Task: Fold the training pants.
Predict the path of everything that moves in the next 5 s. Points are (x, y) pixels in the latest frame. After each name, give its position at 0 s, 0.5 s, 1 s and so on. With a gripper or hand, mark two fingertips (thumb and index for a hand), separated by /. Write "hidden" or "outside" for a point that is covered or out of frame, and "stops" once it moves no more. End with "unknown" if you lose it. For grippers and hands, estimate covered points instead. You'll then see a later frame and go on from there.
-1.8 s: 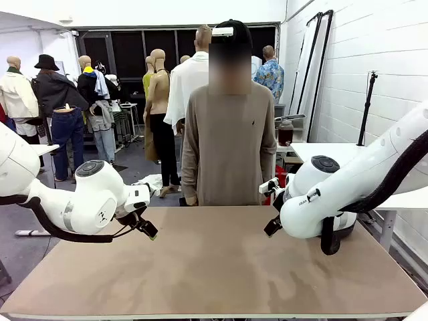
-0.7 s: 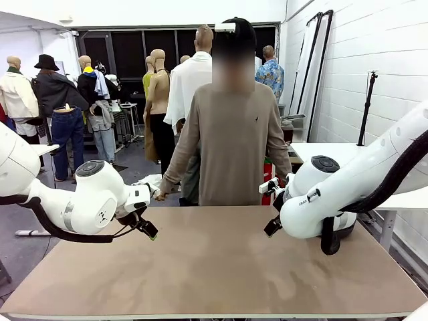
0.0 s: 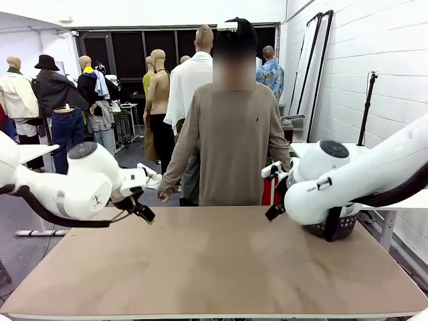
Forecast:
gray training pants: hidden hidden (328, 204) (328, 204) (328, 204) (328, 204) (328, 204) (327, 194) (319, 148) (302, 93) (270, 100)
hand on the left: (168, 198)/(163, 203) (159, 194)/(157, 199) (151, 191)/(150, 195) (167, 191)/(166, 196) (192, 199)/(187, 204) (196, 202)/(191, 208) (201, 196)/(196, 202) (218, 178)/(213, 187) (260, 139)/(261, 147) (279, 84)/(284, 84) (259, 73)/(263, 71)
hand on the right: (288, 189)/(294, 195) (291, 188)/(293, 195) (294, 188)/(292, 195) (295, 185)/(296, 190) outside outside outside outside (320, 59)/(321, 63) outside outside
robot's left gripper: (152, 224)/(134, 214) (145, 200)/(127, 189) (139, 189)/(120, 178) stops
robot's right gripper: (286, 211)/(269, 222) (291, 192)/(274, 205) (295, 178)/(277, 191) stops

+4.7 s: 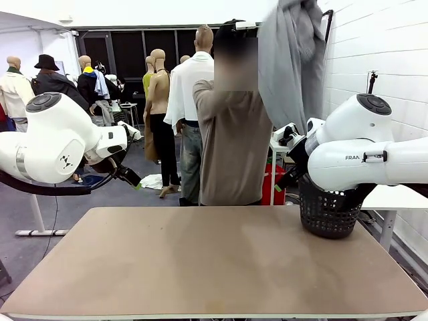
gray training pants: (294, 74) (254, 117) (214, 161) (238, 181) (238, 190) (224, 204) (222, 208) (222, 153) (228, 152) (220, 162) (220, 169)
hand on the left: (276, 60)/(283, 57) (247, 81)/(250, 81) (218, 102)/(217, 106) (229, 118)/(234, 126) (222, 142)/(222, 148) (204, 151)/(207, 159) (197, 153)/(199, 161) (188, 71)/(188, 85) (195, 57)/(190, 71) (192, 66)/(187, 78) (179, 77)/(175, 87)
hand on the right: outside outside (232, 125)/(235, 134) (234, 115)/(233, 122) (247, 121)/(243, 128) (250, 146)/(247, 154) (256, 150)/(257, 158) (264, 73)/(265, 85) (255, 70)/(259, 84) (259, 92)/(258, 102) (267, 98)/(264, 105)

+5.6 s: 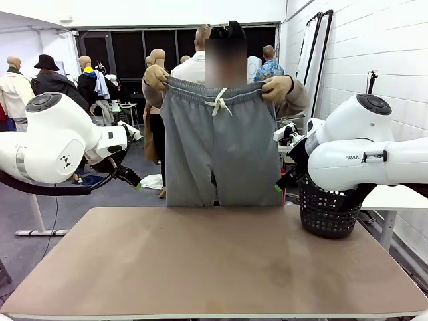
gray training pants: (221, 164) (219, 171) (220, 182) (223, 183) (230, 179) (224, 168) (222, 171) (217, 172) (205, 167) (198, 157) (199, 157)
hand on the left: (167, 76)/(166, 83) (163, 86)/(162, 90) (205, 103)/(202, 108) (226, 98)/(226, 108) (218, 112)/(218, 118) (204, 79)/(197, 87) (212, 88)/(207, 94) (213, 92)/(211, 100) (209, 83)/(207, 94) (204, 69)/(202, 80) (202, 67)/(200, 79)
hand on the right: (265, 81)/(262, 88) (263, 90)/(265, 95) (235, 102)/(233, 108) (233, 107)/(232, 112) (239, 98)/(236, 103) (250, 84)/(243, 88) (237, 91)/(231, 96) (228, 109)/(221, 114) (225, 137)/(215, 144) (222, 154)/(213, 161) (220, 147)/(211, 154)

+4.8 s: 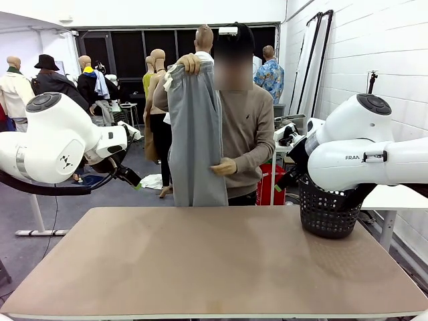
gray training pants: (197, 153) (203, 162) (209, 171) (208, 180) (204, 179) (203, 173) (202, 161) (202, 168) (204, 178) stops
hand on the left: (199, 62)/(197, 74) (207, 75)/(205, 88) (215, 89)/(213, 102) (203, 105)/(203, 113) (210, 106)/(210, 115) (213, 97)/(213, 107) (206, 74)/(205, 84) (209, 84)/(208, 93) (215, 100)/(215, 110) (216, 99)/(215, 109) (220, 100)/(219, 110)
hand on the right: (220, 160)/(209, 167) (221, 126)/(213, 134) (222, 92)/(217, 100) (208, 101)/(205, 110) (233, 104)/(238, 104) (248, 143)/(253, 144) (263, 187)/(264, 194) (276, 191)/(279, 198) (279, 193)/(282, 201) (271, 194)/(274, 202) (267, 196)/(270, 204)
robot's left gripper: (138, 186)/(119, 176) (138, 186)/(119, 176) (138, 186)/(119, 176) (138, 186)/(119, 176) (138, 186)/(119, 176) (138, 186)/(119, 176) (138, 186)/(119, 176) (138, 186)/(118, 176) (136, 185)/(117, 174) (140, 183)/(122, 172) (147, 180)/(134, 168)
robot's right gripper: (295, 177)/(278, 189) (295, 177)/(278, 189) (295, 177)/(278, 189) (295, 177)/(278, 189) (295, 177)/(278, 189) (295, 177)/(278, 189) (295, 177)/(278, 189) (294, 177)/(277, 190) (292, 177)/(276, 190) (291, 175)/(275, 188) (278, 167)/(267, 182)

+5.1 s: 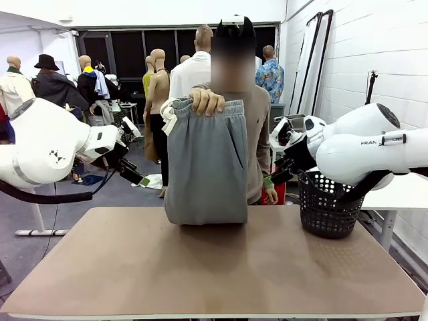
robot's left gripper: (147, 182)/(136, 169) (145, 188)/(137, 173) (142, 189)/(135, 173) (135, 187)/(136, 169) (141, 185)/(145, 167) (144, 186)/(147, 168) (147, 185)/(151, 167) (155, 180)/(159, 162) (157, 176)/(161, 157) (164, 170)/(167, 151) (171, 169)/(173, 149)
robot's right gripper: (276, 167)/(265, 182) (271, 167)/(263, 183) (272, 166)/(264, 182) (267, 162)/(262, 180) (258, 161)/(255, 179) (258, 160)/(255, 177) (258, 157)/(256, 174) (254, 153)/(254, 170) (250, 150)/(251, 166) (248, 144)/(248, 161) (243, 139)/(244, 156)

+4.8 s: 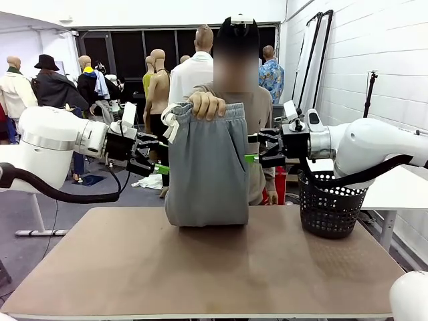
hand on the left: (221, 106)/(221, 116) (222, 105)/(222, 116) (224, 105)/(223, 115) (224, 105)/(223, 115) (224, 106)/(223, 116) (223, 105)/(223, 115) (224, 103)/(223, 113) (223, 103)/(223, 114) (222, 103)/(222, 113) (222, 103)/(221, 113) (212, 99)/(215, 97)
robot's left gripper: (169, 170)/(171, 150) (173, 163)/(175, 143) (180, 155)/(182, 134) (181, 151)/(183, 132) (184, 145)/(185, 129) (189, 145)/(190, 131) (195, 139)/(196, 130) (196, 136)/(196, 134) stops
robot's right gripper: (245, 141)/(245, 157) (241, 138)/(241, 155) (241, 138)/(241, 154) (237, 131)/(237, 148) (233, 128)/(233, 145) (232, 129)/(232, 146) (230, 131)/(230, 142) (228, 135)/(228, 137) stops

